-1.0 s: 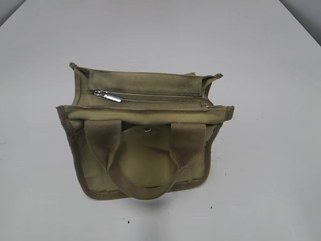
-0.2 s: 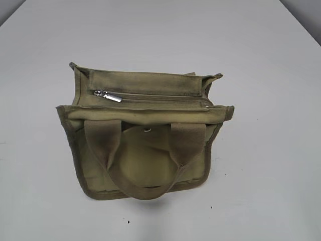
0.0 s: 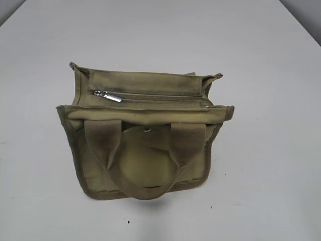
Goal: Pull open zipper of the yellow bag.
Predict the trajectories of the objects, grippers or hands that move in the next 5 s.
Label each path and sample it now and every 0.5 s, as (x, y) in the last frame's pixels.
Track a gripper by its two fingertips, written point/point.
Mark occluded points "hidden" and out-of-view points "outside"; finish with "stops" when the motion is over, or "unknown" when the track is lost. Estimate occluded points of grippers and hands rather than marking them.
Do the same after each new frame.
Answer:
yellow canvas bag: (143, 131) (143, 131) (143, 131) (143, 131) (143, 131) (145, 129) (148, 128) (149, 127) (147, 126) (151, 129) (151, 129)
silver zipper pull: (108, 96) (108, 96) (108, 96) (108, 95) (109, 94) (113, 89) (117, 88) (120, 86) (122, 85) (155, 93) (217, 103)
robot's left gripper: outside outside outside (53, 102)/(60, 89) (85, 92)/(96, 82) (110, 77)/(114, 73) (118, 73)/(119, 72) (122, 70)/(122, 69) (122, 69)/(122, 68) (125, 70)/(126, 69) (124, 71)/(125, 70)
robot's right gripper: outside outside outside (245, 90)/(264, 66) (157, 86)/(172, 63) (129, 90)/(140, 64) (117, 92)/(125, 73) (120, 93)/(124, 81) (124, 91)/(124, 91) (161, 97)/(161, 97) (238, 115)/(238, 115)

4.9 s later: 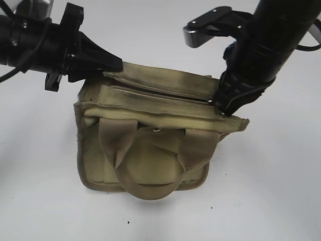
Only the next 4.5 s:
yellow canvas bag: (152, 129) (150, 129) (144, 131) stops
robot's left gripper: (124, 71)/(125, 70) (124, 71)/(125, 69) (95, 77)/(112, 63) outside outside stops
robot's right gripper: (221, 112)/(221, 112) (240, 119)/(243, 117) (239, 130)/(266, 118) outside outside stops

